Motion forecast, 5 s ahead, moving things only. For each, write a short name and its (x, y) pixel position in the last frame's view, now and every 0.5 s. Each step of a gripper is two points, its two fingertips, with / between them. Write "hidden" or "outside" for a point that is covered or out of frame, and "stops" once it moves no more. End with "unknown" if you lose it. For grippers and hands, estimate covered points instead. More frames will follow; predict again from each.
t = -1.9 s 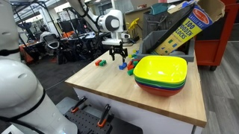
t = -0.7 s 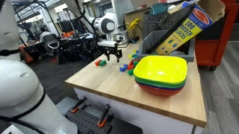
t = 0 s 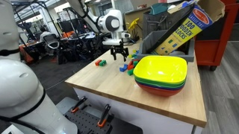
gripper: (125, 61)/(116, 60) (125, 60)/(117, 60) (123, 62)/(115, 62) (124, 63)/(115, 63) (123, 64)/(115, 64) (120, 65)/(112, 64) (121, 64)/(113, 63) (123, 64)/(115, 63) (124, 64)/(115, 64) (121, 65)/(113, 64) (121, 60)/(113, 58)

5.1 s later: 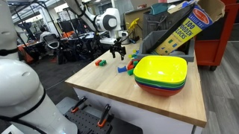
gripper: (122, 60)/(115, 58) (123, 61)/(118, 59) (123, 63)/(120, 61) (124, 65)/(121, 63) (125, 66)/(121, 64) (124, 65)/(121, 63) (120, 65)/(117, 62) (122, 60)/(118, 57) (126, 63)/(122, 60) (128, 65)/(123, 63) (126, 64)/(121, 61)

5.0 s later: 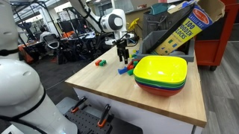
gripper: (126, 64)/(121, 61) (124, 66)/(119, 64) (123, 68)/(118, 65) (121, 67)/(116, 65) (117, 67)/(112, 64) (120, 62)/(116, 59) (120, 62)/(119, 59) (116, 72)/(118, 68) (116, 73)/(118, 68) (117, 74)/(118, 71) (117, 73)/(118, 71)

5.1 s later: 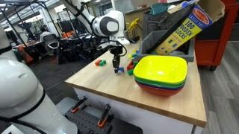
blue arch block: (119, 70) (116, 60) (112, 52) (108, 53) (103, 53) (100, 55) (100, 57) stops
gripper: (117, 72)/(118, 71) (114, 63)/(113, 61) (112, 54)/(110, 54) (107, 53)/(104, 53) (103, 54)/(100, 55) (102, 56)/(98, 56) (102, 59)/(99, 59) (102, 60)/(99, 60) stops

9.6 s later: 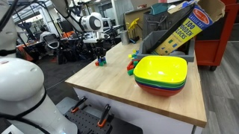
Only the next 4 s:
gripper: (102, 61)/(99, 61) (102, 61)/(99, 61) (103, 62)/(98, 62) (104, 63)/(97, 62) (105, 59)/(98, 57) (109, 53)/(102, 51) (114, 51)/(106, 49) (119, 49)/(108, 49) (119, 48)/(108, 48)

